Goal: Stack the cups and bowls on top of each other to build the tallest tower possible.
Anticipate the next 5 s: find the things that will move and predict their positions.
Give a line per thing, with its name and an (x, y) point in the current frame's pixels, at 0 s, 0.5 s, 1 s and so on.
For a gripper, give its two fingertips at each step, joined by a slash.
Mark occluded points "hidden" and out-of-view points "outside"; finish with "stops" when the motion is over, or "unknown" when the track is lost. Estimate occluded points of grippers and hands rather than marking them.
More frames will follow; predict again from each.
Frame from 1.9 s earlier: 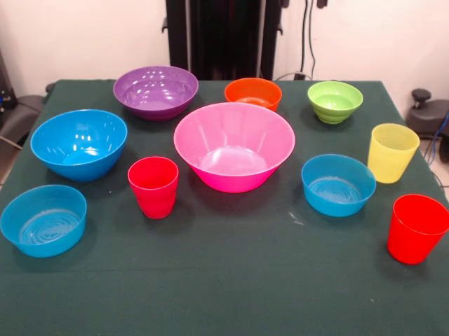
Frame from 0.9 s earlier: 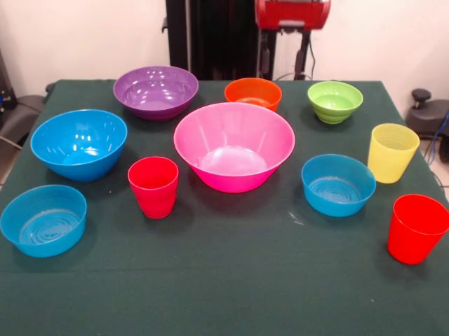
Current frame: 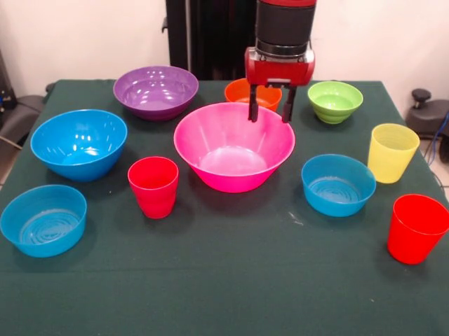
gripper: (284, 122)/(260, 121) (283, 128)/(257, 127) (286, 119)/(259, 117) (298, 109)/(271, 108) (285, 127)/(257, 126) (288, 140)/(261, 139) (310, 140)/(284, 139) (322, 129)/(297, 128) (327, 106)/(302, 104) (325, 80)/(301, 77) (330, 71)/(307, 69)

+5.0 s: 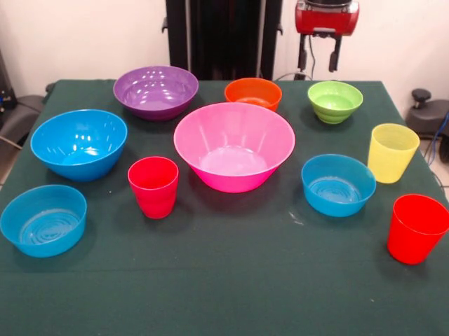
small green bowl: (335, 102) (335, 102) (335, 102) (335, 102) (333, 100) (322, 94) (324, 88) (333, 98) (339, 107) stops
gripper: (331, 71)/(309, 69) (338, 75)/(317, 74) (334, 76)/(313, 75) (327, 82)/(306, 80) (318, 87)/(299, 85) (315, 88)/(297, 86) (315, 88)/(297, 86) (318, 89)/(300, 87) (330, 80)/(311, 77) (338, 53)/(316, 51) (342, 46)/(319, 44)

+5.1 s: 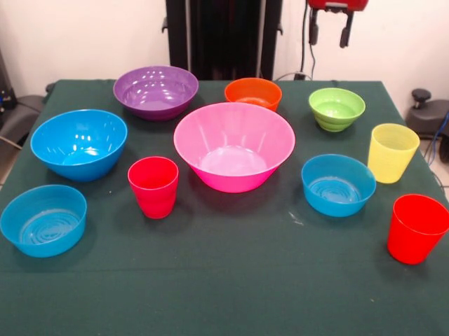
small green bowl: (337, 109) (337, 109) (337, 109) (337, 109) (337, 109) (337, 109) (332, 107) (325, 103) (327, 104) (331, 107) (331, 107)
gripper: (342, 47)/(319, 45) (338, 54)/(316, 52) (334, 64)/(313, 61) (331, 69)/(310, 66) (330, 75)/(310, 72) (335, 93)/(315, 90) (337, 108)/(317, 106) (335, 121)/(314, 118) (336, 122)/(315, 119) (347, 108)/(325, 106) (351, 96)/(327, 94)

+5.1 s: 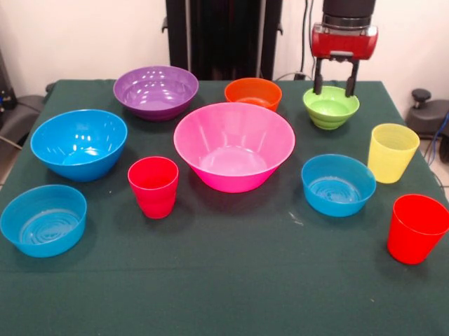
gripper: (349, 96)/(325, 94) (328, 99)/(304, 96) (320, 102)/(297, 99) (321, 105)/(299, 102) (319, 109)/(298, 106) (314, 111)/(294, 108) (312, 113)/(293, 111) (304, 111)/(301, 111) (305, 111)/(302, 111) (307, 110)/(307, 110) (308, 110)/(308, 110)

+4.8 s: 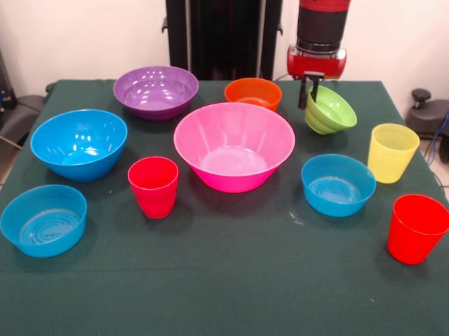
small green bowl: (330, 110) (332, 116) (337, 122) (342, 120) (349, 125) (354, 151) (353, 169) (344, 176) (338, 178) stops
gripper: (308, 109)/(308, 109) (309, 115)/(309, 115) (313, 120)/(313, 120) (318, 119)/(318, 119) (323, 124)/(323, 124) (327, 149)/(327, 149) (326, 168)/(324, 168) (335, 171)/(310, 167) (337, 170)/(311, 165) (329, 164)/(302, 159) (298, 183)/(273, 176)

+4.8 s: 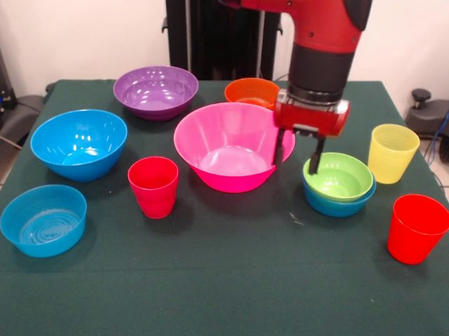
large pink bowl: (234, 146) (243, 136) stops
gripper: (308, 174)/(282, 168) (294, 194)/(268, 187) (292, 195)/(267, 188) (278, 176)/(252, 169) (263, 151)/(237, 143) (279, 143)/(253, 137) (298, 140)/(273, 135) (303, 143)/(278, 137) (303, 145)/(278, 140) (301, 153)/(278, 148) (303, 159)/(281, 154)

